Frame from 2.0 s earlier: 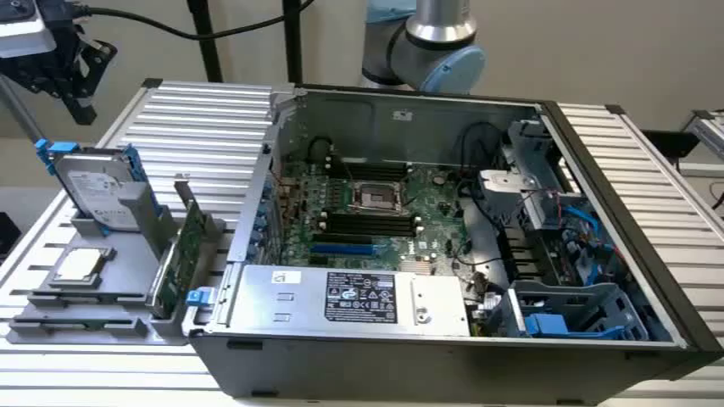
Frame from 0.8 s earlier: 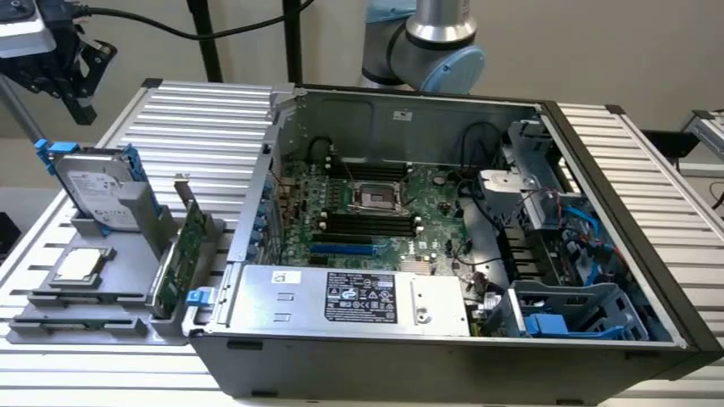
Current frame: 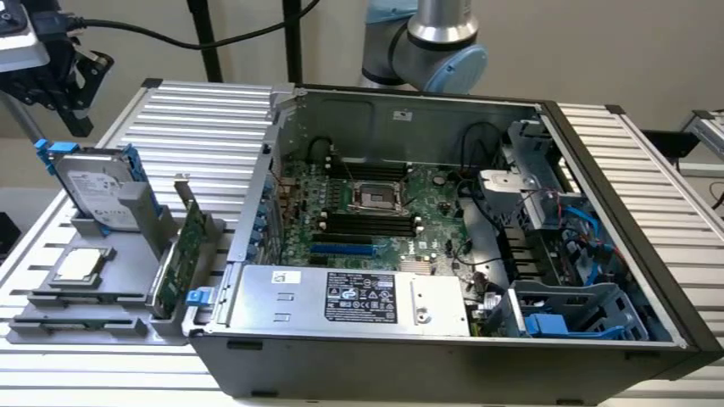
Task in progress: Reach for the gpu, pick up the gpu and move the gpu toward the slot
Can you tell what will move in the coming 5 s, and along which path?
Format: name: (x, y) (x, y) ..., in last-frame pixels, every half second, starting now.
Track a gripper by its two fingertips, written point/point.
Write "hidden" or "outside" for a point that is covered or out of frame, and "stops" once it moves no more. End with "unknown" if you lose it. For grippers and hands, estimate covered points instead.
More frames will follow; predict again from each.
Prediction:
black two-finger gripper: (78, 136)/(88, 131) (88, 143)/(98, 139) (97, 151)/(107, 147) (105, 160)/(115, 156) (113, 170)/(124, 166) (120, 179)/(131, 175) (126, 188)/(138, 184) (132, 197)/(144, 193) stops

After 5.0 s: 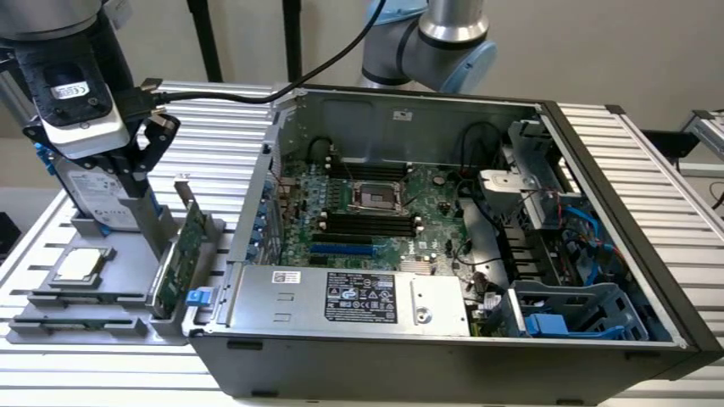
black two-finger gripper: (132, 197)/(144, 193) (129, 198)/(147, 196) (125, 199)/(150, 198) (121, 200)/(153, 200) (124, 206)/(155, 206) (126, 213)/(158, 213) (129, 218)/(161, 218) (132, 224)/(164, 224) (135, 230)/(166, 230) (138, 235)/(169, 235) (141, 240)/(173, 240)

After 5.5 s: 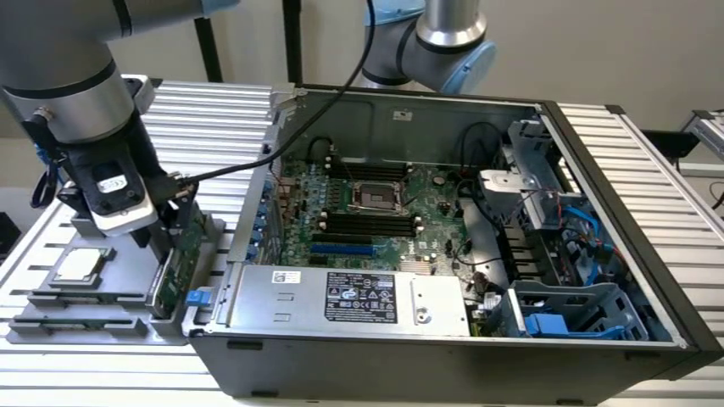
black two-finger gripper: (145, 245)/(176, 245) (149, 250)/(180, 250) (153, 254)/(183, 254) (155, 258)/(185, 258) (157, 259)/(187, 259) (158, 260)/(188, 260) (159, 261)/(188, 261) (161, 262)/(186, 262) stops

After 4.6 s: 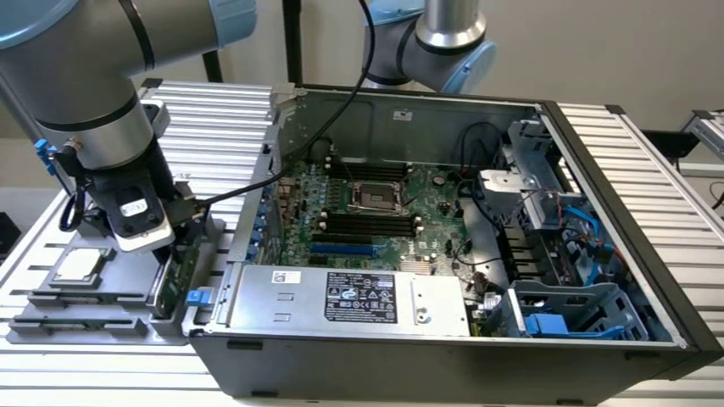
green graphics card: (178, 260) (177, 261) (176, 261) (174, 261) (173, 260) (171, 256) (168, 253) (164, 247) (159, 240) (155, 233) (157, 222)
black two-finger gripper: (165, 263)/(183, 262) (165, 263)/(182, 262) (165, 262)/(180, 262) (164, 261)/(179, 261) (163, 259)/(178, 259) (159, 254)/(175, 254) (156, 250)/(171, 250) (152, 241)/(168, 240) (148, 231)/(164, 230) (144, 220)/(161, 219) (147, 207)/(164, 206)

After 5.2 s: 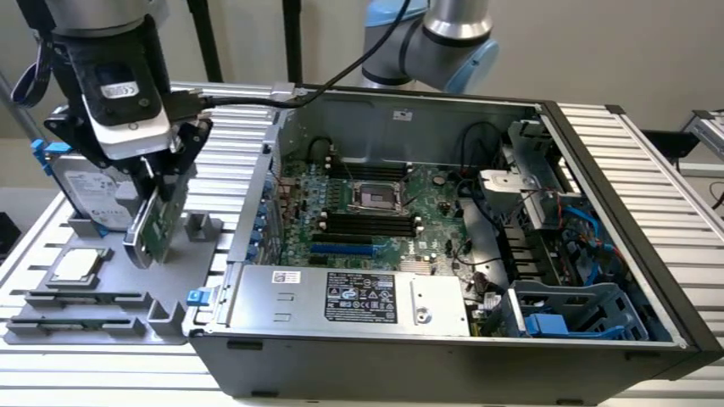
green graphics card: (157, 218) (164, 203) (176, 190) (193, 181) (211, 173) (228, 164) (252, 162) (277, 162) (302, 162) (327, 163) (351, 163)
black two-finger gripper: (148, 201)/(165, 200) (155, 185)/(173, 184) (166, 171)/(185, 170) (184, 160)/(204, 159) (203, 149)/(223, 148) (221, 138)/(242, 138) (246, 137)/(266, 137) (271, 138)/(293, 139) (296, 140)/(317, 141) (320, 142)/(341, 143) (344, 143)/(364, 145)

